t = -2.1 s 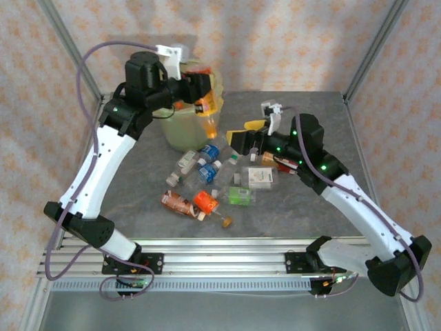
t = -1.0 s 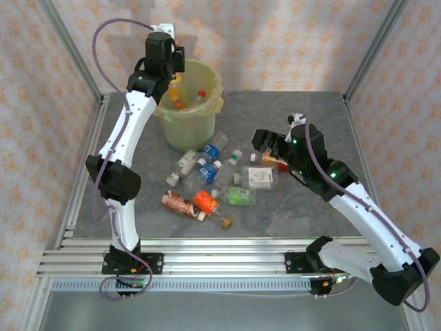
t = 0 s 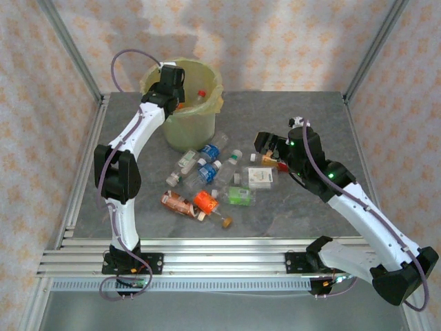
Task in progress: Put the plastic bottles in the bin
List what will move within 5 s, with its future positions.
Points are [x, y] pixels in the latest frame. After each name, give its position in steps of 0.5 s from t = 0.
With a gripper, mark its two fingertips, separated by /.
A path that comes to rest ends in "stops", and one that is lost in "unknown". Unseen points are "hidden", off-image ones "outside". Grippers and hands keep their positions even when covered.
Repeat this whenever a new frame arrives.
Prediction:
clear bottle with orange label: [209, 206] [209, 206] [209, 206] [209, 206] [209, 206] [209, 206] [209, 206] [209, 206] [209, 206] [208, 203] [209, 182]
robot's left gripper: [161, 88]/[174, 88] [154, 86]/[175, 84] [136, 68]/[165, 60] [124, 101]/[151, 88] [109, 140]/[134, 123] [104, 142]/[129, 124] [105, 142]/[130, 125] [106, 142]/[131, 125] [105, 142]/[130, 125] [105, 142]/[130, 125] [118, 136]/[144, 123]
robot's right gripper: [261, 136]/[286, 143] [263, 137]/[287, 144] [273, 140]/[296, 153] [261, 161]/[284, 173] [225, 210]/[246, 202] [222, 222]/[240, 209] [218, 223]/[233, 211] [218, 225]/[231, 213] [219, 224]/[227, 216] [219, 220]/[227, 213] [217, 200]/[226, 193]

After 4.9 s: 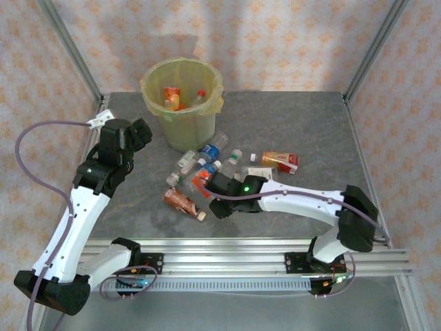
clear bottle with orange label: [207, 188] [215, 159] [222, 130] [215, 132] [213, 132] [207, 120] [196, 93] [184, 67] [189, 74] [194, 86] [198, 96]
robot's left gripper: [112, 140]/[138, 124] [152, 123]/[175, 117] [189, 112]/[204, 116] [205, 105]/[220, 113] [213, 110]/[223, 116] [214, 110]/[220, 114] [192, 79]/[203, 83] [174, 47]/[187, 46] [181, 54]/[193, 53] [190, 67]/[201, 66] [191, 83]/[206, 82]
robot's right gripper: [217, 207]/[226, 200] [221, 166]/[231, 162] [214, 151]/[222, 147] [206, 154]/[212, 149] [204, 153]/[210, 148] [200, 154]/[214, 143] [212, 148]/[231, 137] [222, 145]/[244, 138] [231, 139]/[255, 137] [236, 136]/[260, 136] [237, 138]/[262, 138]

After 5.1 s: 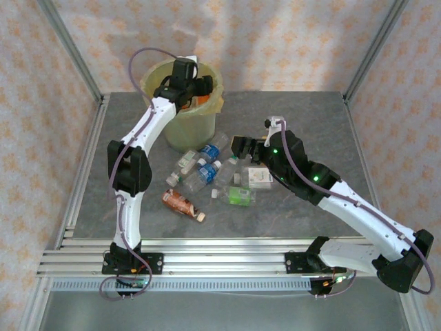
brown coffee bottle: [182, 205] [182, 205] [182, 205] [182, 205] [182, 205] [182, 205] [182, 205] [183, 200] [198, 167] [224, 137] [233, 128]
robot's left gripper: [191, 83]/[207, 81] [188, 79]/[208, 78] [145, 63]/[173, 54] [106, 110]/[132, 94] [89, 125]/[114, 104] [88, 127]/[113, 105] [89, 127]/[113, 106] [89, 127]/[114, 106] [96, 125]/[120, 106] [155, 111]/[177, 102] [209, 112]/[226, 122]
robot's right gripper: [237, 138]/[262, 139] [236, 140]/[262, 140] [216, 151]/[240, 147] [193, 196]/[211, 182] [196, 216]/[211, 201] [193, 220]/[204, 206] [194, 219]/[202, 208] [194, 217]/[199, 211] [204, 179]/[211, 175] [225, 155]/[233, 153] [226, 150]/[233, 147]

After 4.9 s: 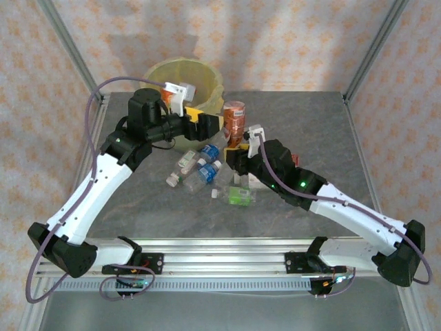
brown coffee bottle: [234, 128] [229, 129] [227, 130] [220, 125] [214, 120] [190, 86] [176, 69] [174, 74] [176, 84] [182, 99] [184, 108]
robot's left gripper: [203, 112]/[221, 118] [226, 113]/[241, 127] [229, 114]/[241, 125] [230, 114]/[238, 120] [218, 104]/[229, 110] [185, 65]/[200, 69] [161, 48]/[176, 48] [163, 56]/[177, 55] [165, 66]/[178, 65] [165, 75]/[183, 74] [159, 78]/[185, 77]
robot's right gripper: [228, 150]/[235, 147] [222, 152]/[228, 149] [219, 153]/[225, 150] [219, 154]/[225, 151] [220, 156]/[243, 148] [249, 148]/[278, 147] [282, 144]/[311, 153] [284, 153]/[310, 165] [278, 158]/[302, 169] stops

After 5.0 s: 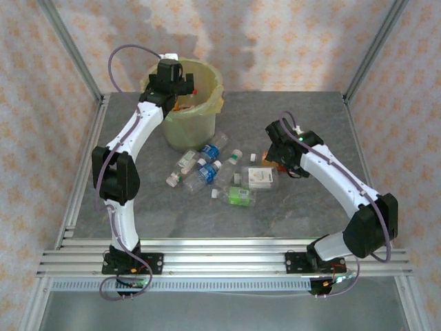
robot's left gripper: [159, 78]/[185, 77] [138, 55]/[169, 51] [129, 81]/[158, 74] [138, 112]/[164, 105] [139, 117]/[165, 111] [132, 119]/[158, 112] stops
robot's right gripper: [277, 157]/[302, 167] [275, 159]/[300, 168] [273, 160]/[297, 171] [266, 176]/[288, 190] [235, 186]/[261, 190] [227, 185]/[252, 183] [225, 183]/[249, 181] [223, 189]/[248, 189] [221, 198]/[245, 198] [226, 207]/[250, 203] [226, 209]/[250, 203]

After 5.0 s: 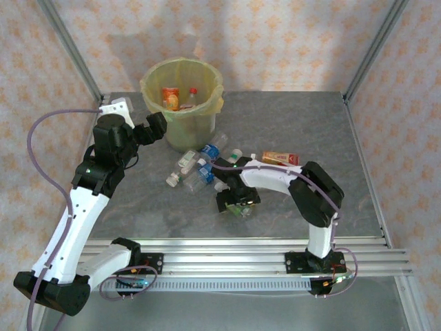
clear bottle with lime-green label: [235, 203] [236, 203] [238, 190] [237, 158] [230, 149] [224, 141] [223, 139] [222, 136] [209, 118] [181, 78] [176, 77]
robot's left gripper: [132, 122]/[159, 115] [133, 122]/[159, 115] [134, 121]/[160, 114] [167, 113]/[189, 110] [214, 116]/[226, 120] [219, 120]/[229, 126] [222, 119]/[227, 123] [224, 118]/[228, 121] [203, 100]/[210, 102] [164, 51]/[173, 51] [164, 58]/[172, 58]
robot's right gripper: [226, 209]/[250, 203] [229, 208]/[244, 204] [233, 195]/[245, 192] [227, 154]/[241, 151] [218, 147]/[231, 143] [211, 146]/[223, 141] [210, 145]/[222, 140] [204, 146]/[226, 137] [215, 140]/[239, 130] [226, 135]/[253, 129] [257, 133]/[283, 141]

